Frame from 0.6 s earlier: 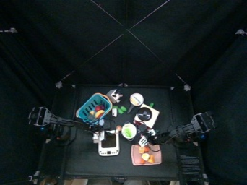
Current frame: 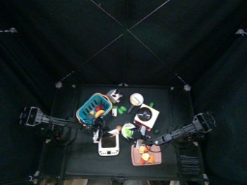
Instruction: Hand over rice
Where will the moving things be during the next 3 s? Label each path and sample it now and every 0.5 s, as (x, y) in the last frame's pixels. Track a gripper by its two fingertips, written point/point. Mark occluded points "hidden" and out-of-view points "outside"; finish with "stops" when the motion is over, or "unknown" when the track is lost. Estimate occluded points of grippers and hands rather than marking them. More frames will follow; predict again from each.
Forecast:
white rice piece: (113, 132) (112, 134) (111, 135) (110, 136) stops
left gripper: (113, 135)/(112, 131) (112, 136)/(111, 132) (111, 138)/(110, 134) stops
right gripper: (127, 138)/(129, 129) (121, 139)/(122, 130) (113, 141)/(118, 131) (109, 142)/(114, 132) (108, 142)/(112, 133) stops

